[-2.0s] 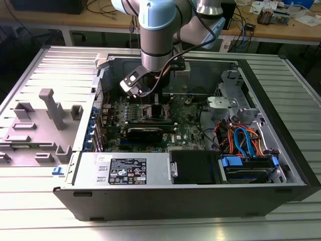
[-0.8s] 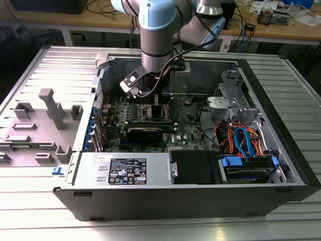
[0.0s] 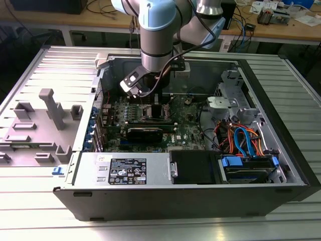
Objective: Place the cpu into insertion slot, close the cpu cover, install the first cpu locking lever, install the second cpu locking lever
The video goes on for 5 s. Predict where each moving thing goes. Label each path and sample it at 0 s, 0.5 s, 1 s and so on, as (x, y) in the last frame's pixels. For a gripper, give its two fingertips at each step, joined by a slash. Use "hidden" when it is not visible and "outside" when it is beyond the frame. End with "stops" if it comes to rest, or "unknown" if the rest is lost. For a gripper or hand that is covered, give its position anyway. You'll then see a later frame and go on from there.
gripper: (156, 118)/(155, 107) (156, 118)/(155, 106) (156, 118)/(155, 106) (156, 119)/(155, 105) (156, 118)/(156, 104) (156, 111)/(156, 104) (156, 107)/(156, 107) stops

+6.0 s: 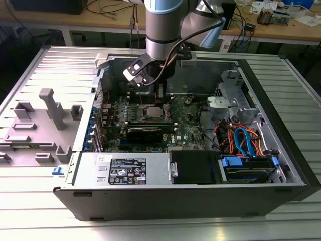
gripper: (159, 106)/(159, 106) (159, 103)/(159, 103) (159, 103)/(159, 103) (159, 103)/(159, 103) (159, 103)/(159, 103) (160, 101)/(160, 101) (164, 101)/(164, 100) (165, 97)/(165, 97) (169, 96)/(169, 96) (176, 96)/(176, 96) (182, 96)/(182, 96)

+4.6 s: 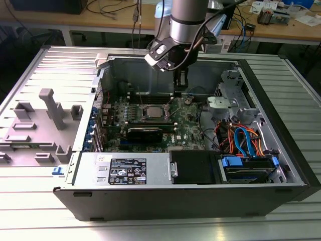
gripper: (177, 96)/(177, 96) (183, 96)/(183, 96) (187, 97)/(187, 97) (188, 99)/(188, 99) (187, 102)/(187, 102) (185, 103)/(185, 103) (182, 103)/(182, 103) (182, 103)/(182, 103) stops

